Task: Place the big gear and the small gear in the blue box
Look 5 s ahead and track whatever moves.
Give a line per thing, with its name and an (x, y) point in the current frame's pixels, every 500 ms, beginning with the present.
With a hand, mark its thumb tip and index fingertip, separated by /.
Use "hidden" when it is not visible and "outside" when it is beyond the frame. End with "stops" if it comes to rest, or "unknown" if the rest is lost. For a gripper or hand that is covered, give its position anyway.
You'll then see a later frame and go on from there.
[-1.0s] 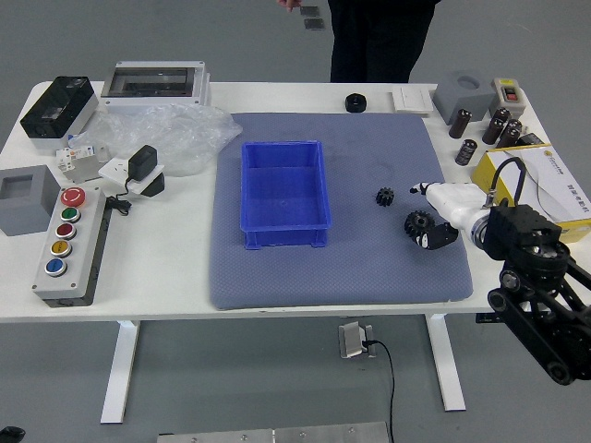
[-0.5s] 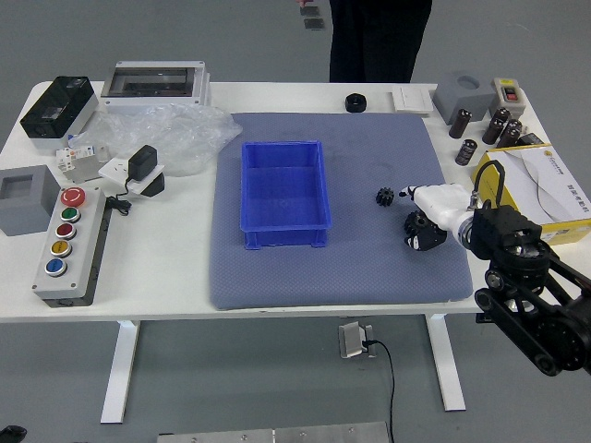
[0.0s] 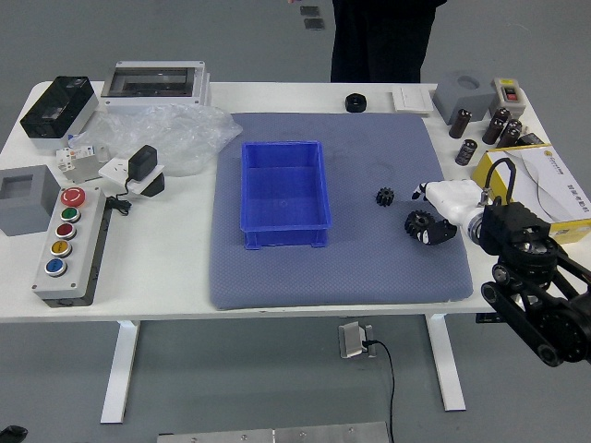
big black gear: (419, 224) (419, 224) (420, 225) (415, 211) (392, 148) (319, 141) (283, 188) (266, 212) (260, 213) stops
right robot hand: (418, 235)/(413, 197) (419, 240)/(412, 207) (415, 240)/(411, 212) (409, 226)/(407, 198) (385, 168)/(383, 133) (315, 160)/(311, 124) (283, 178)/(285, 139) (293, 183)/(302, 133) (344, 188)/(350, 151) (372, 195)/(375, 173) (374, 198)/(377, 178)

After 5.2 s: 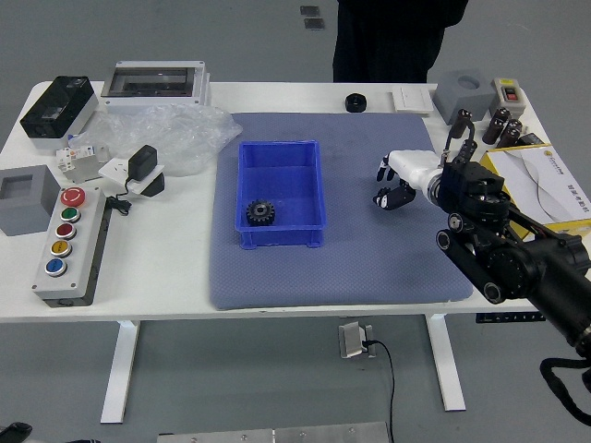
small black gear: (385, 197) (385, 197) (385, 197) (385, 197) (386, 198) (377, 172) (354, 147) (299, 161) (296, 184) (300, 195) (298, 195)
right robot hand: (374, 199)/(378, 180) (375, 203)/(380, 185) (376, 205)/(380, 189) (380, 202)/(381, 187) (383, 202)/(383, 188) (374, 176)/(373, 161) (351, 153)/(349, 135) (297, 168)/(292, 150) (287, 179)/(287, 147) (292, 169)/(300, 114) (322, 149)/(336, 96)

